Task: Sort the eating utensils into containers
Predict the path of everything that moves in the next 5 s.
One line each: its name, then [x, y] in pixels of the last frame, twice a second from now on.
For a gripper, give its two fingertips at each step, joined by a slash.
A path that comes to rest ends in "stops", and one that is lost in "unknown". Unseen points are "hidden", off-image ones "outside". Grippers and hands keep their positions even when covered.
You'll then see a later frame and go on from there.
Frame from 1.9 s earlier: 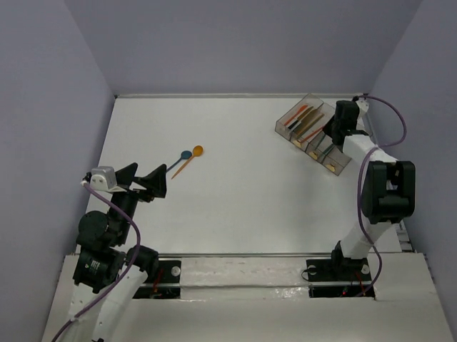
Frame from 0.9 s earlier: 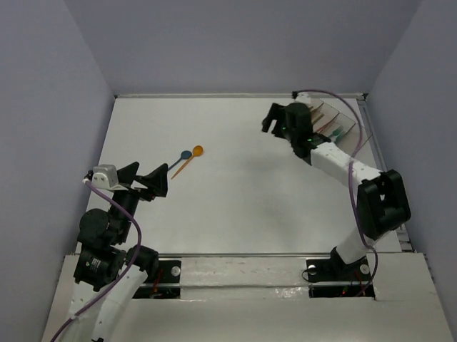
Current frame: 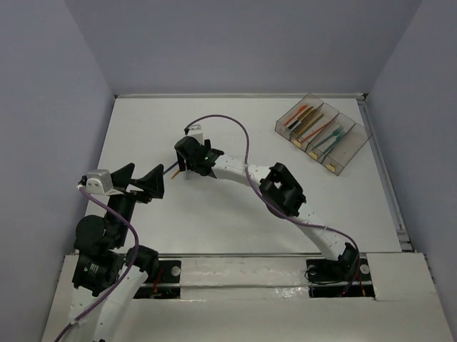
orange spoon: [189, 160] [186, 160] [186, 160] [186, 159] [185, 158] [184, 157] [184, 157] [185, 157] [184, 157] [185, 159] [220, 156]
right gripper: [181, 170]/[196, 170] [179, 169]/[191, 169] [179, 168]/[190, 168] [179, 168]/[189, 168] [192, 177]/[202, 176] [185, 170]/[195, 170] [193, 157]/[202, 159] [199, 149]/[205, 154] [197, 149]/[202, 154] [197, 151]/[200, 154] [234, 148]/[236, 150]

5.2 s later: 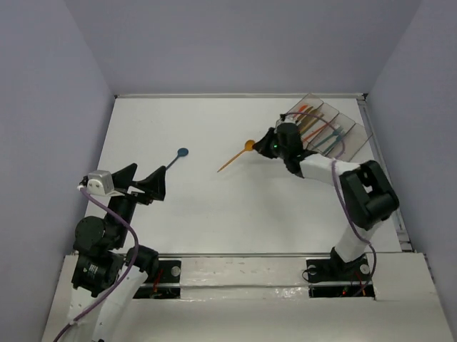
orange spoon: [239, 155] [337, 135] [350, 146] [346, 145] [346, 151] stops
blue spoon: [174, 162] [174, 162] [174, 162] [174, 162] [174, 162] hidden [174, 162] [171, 159] [171, 160] [192, 158] [233, 160]
left gripper: [136, 164]/[165, 166] [141, 168]/[169, 175] [145, 170]/[171, 180] [153, 170]/[179, 179] [170, 160]/[188, 167] [176, 148]/[186, 149] [176, 150]/[186, 151] [176, 155]/[180, 157] [170, 157]/[175, 158] [190, 154]/[194, 155] [232, 158]/[234, 160]
right gripper: [253, 146]/[255, 148] [350, 130]/[352, 133] [355, 130]/[358, 133] [350, 131]/[357, 134] [323, 121]/[335, 128] [271, 161]/[292, 175] [267, 164]/[291, 179] [265, 166]/[291, 181] [264, 166]/[290, 181] [255, 171]/[280, 180] [240, 171]/[266, 180]

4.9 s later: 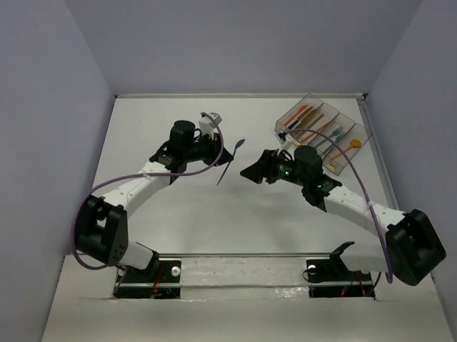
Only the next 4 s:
blue spoon: [232, 159] [237, 166] [240, 168] [247, 167] [287, 143] [333, 147] [348, 151] [346, 152] [345, 153]
left gripper: [231, 156]/[233, 159] [236, 164]/[237, 167] [240, 165]/[242, 168] [242, 165]/[244, 169] [218, 159]/[236, 173] [193, 164]/[215, 177] [181, 165]/[205, 179] [180, 164]/[204, 177] [175, 161]/[199, 172]
right gripper: [240, 173]/[266, 182] [240, 164]/[264, 174] [239, 161]/[257, 171] [244, 159]/[247, 162] [287, 135]/[290, 138] [341, 133]/[344, 139] [358, 131]/[362, 139] [350, 128]/[359, 136] [327, 115]/[342, 134]

